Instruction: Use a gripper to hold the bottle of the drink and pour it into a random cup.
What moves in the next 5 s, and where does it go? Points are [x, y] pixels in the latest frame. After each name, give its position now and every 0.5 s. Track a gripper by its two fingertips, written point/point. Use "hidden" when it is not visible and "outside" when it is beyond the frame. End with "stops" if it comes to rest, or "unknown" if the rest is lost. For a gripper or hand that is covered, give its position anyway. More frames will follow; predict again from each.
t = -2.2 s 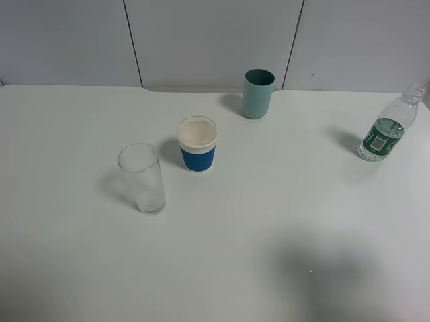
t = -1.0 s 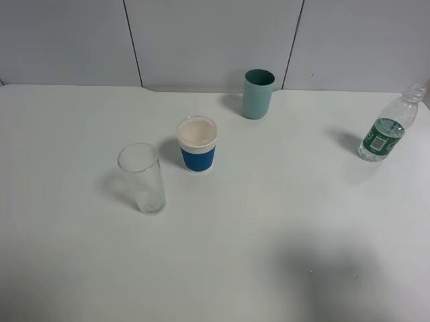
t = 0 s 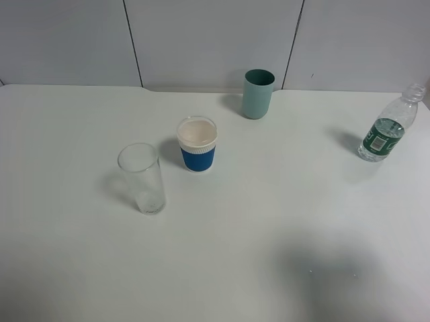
black robot gripper: outside outside outside outside [429, 134]/[429, 141] [415, 143]/[428, 149] [394, 157]/[426, 162] [376, 161]/[421, 165] [369, 144]/[411, 147] [366, 132]/[408, 134] [379, 126]/[421, 128]

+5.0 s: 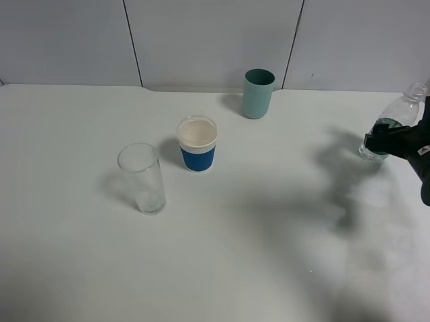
clear plastic bottle with green label: [392, 125] [393, 124] [394, 124] [394, 124] [394, 124] [394, 124] [394, 123] [405, 107] [424, 84] [425, 75] [424, 59]
black robot gripper: [380, 125]/[421, 127] [372, 141]/[413, 142] [365, 124]/[407, 126] [363, 122]/[405, 124] [361, 119]/[403, 122] [367, 122]/[406, 124] [378, 123]/[408, 125] [385, 110]/[418, 112] [408, 82]/[429, 85] [413, 70]/[429, 75] [410, 52]/[429, 56]

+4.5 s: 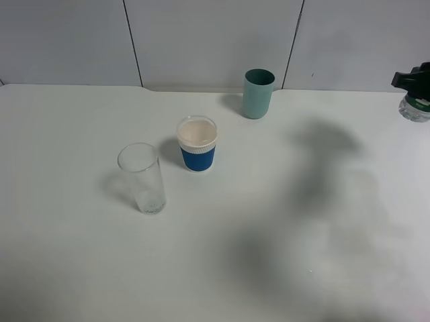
clear plastic bottle with green label: [425, 75] [424, 59] [422, 47] [425, 49] [426, 59] [404, 65] [349, 61] [327, 62] [320, 61] [320, 61] [323, 60]
black robot gripper: [413, 70]/[429, 74] [410, 51]/[429, 55] [409, 37]/[429, 41] [414, 38]/[429, 42] [415, 53]/[429, 54] [384, 66]/[416, 60] [332, 66]/[362, 55] [310, 69]/[338, 55] [307, 70]/[332, 52] [310, 71]/[331, 49] [314, 71]/[332, 47]

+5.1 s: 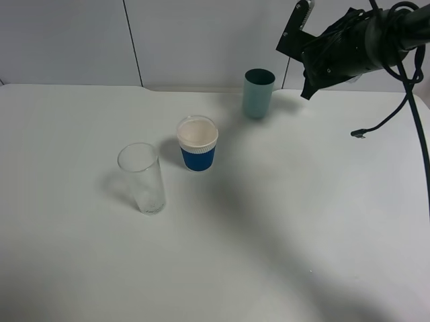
black robot gripper: [315, 71]/[333, 47] [314, 76]/[329, 50] [313, 78]/[325, 51] [314, 77]/[323, 49] [313, 77]/[321, 48] stops

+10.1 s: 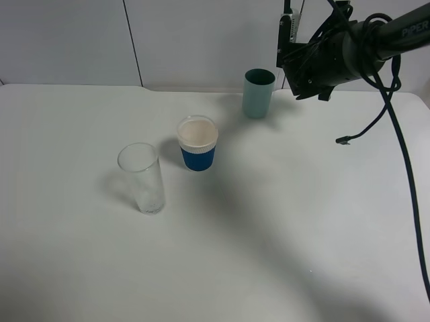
clear plastic bottle with green label: [319, 58] [319, 58] [319, 58] [319, 57] [318, 54] [316, 52] [313, 55] [305, 50] stops
black robot gripper: [319, 72]/[320, 43] [319, 72]/[320, 43] [319, 72]/[320, 43] [320, 72]/[320, 43] [319, 69]/[319, 40] [317, 67]/[317, 38] [314, 70]/[313, 41] [306, 65]/[305, 36] [307, 66]/[304, 37] stops

